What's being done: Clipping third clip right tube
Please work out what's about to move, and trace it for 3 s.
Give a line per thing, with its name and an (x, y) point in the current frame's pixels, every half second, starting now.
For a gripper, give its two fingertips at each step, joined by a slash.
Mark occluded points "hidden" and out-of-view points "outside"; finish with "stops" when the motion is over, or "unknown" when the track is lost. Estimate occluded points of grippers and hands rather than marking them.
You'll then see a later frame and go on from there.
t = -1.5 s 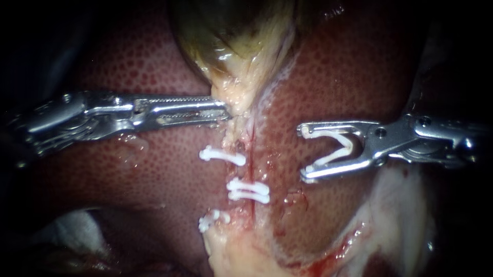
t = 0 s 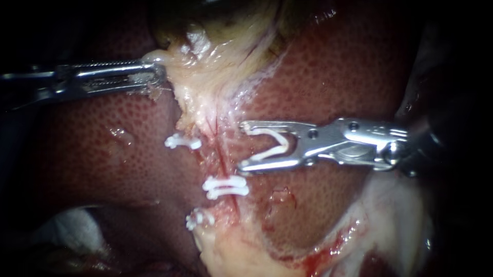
white surgical clip: (267, 145) (246, 154) (226, 162) (222, 162) (225, 159) (226, 154) (225, 152)
right gripper: (241, 126)/(237, 167) (224, 137)/(217, 176) (208, 148)/(196, 185) (205, 147)/(192, 184) (207, 144)/(195, 180) (206, 146)/(196, 166) (204, 147)/(196, 156)

